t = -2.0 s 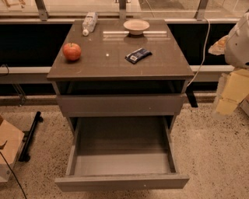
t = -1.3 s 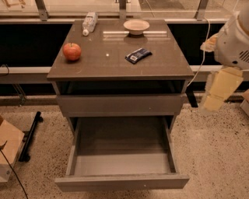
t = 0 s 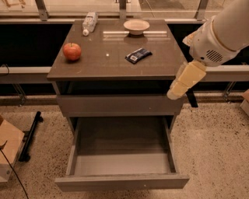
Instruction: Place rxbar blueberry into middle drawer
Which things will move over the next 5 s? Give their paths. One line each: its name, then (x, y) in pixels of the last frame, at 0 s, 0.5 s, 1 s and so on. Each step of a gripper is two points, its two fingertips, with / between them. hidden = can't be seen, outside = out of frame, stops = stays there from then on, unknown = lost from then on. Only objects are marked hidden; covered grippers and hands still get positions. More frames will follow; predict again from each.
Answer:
robot gripper with yellow fingers: (170, 96)/(183, 40) (150, 94)/(167, 40) (132, 86)/(152, 38) (121, 80)/(143, 37) (121, 79)/(144, 39) (121, 76)/(145, 40) (121, 73)/(145, 43) (121, 68)/(143, 45) (122, 65)/(143, 47) (123, 63)/(143, 48) (126, 59)/(139, 49)

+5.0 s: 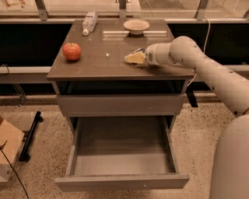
dark blue rxbar blueberry bar: (139, 56) (138, 55) (138, 54) (140, 58) (143, 62) (144, 73) (144, 98) (142, 115) (144, 125) (141, 127) (139, 133)
robot gripper with yellow fingers: (126, 59)/(139, 49) (128, 57)/(135, 51) (130, 56)/(134, 52) (131, 61)/(136, 56) (133, 66)/(138, 60) (134, 78)/(139, 71) (133, 104)/(139, 97) (132, 121)/(138, 114) (135, 130)/(140, 124) (133, 133)/(138, 126) (131, 139)/(135, 133)

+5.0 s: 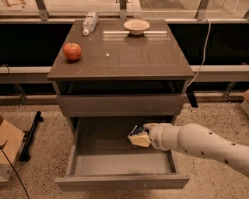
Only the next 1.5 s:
dark blue rxbar blueberry bar: (139, 133) (139, 141) (141, 147) (142, 149)
robot gripper with yellow fingers: (131, 139)/(135, 133) (132, 145)/(137, 139) (135, 150)/(139, 146) (137, 152)/(140, 148)

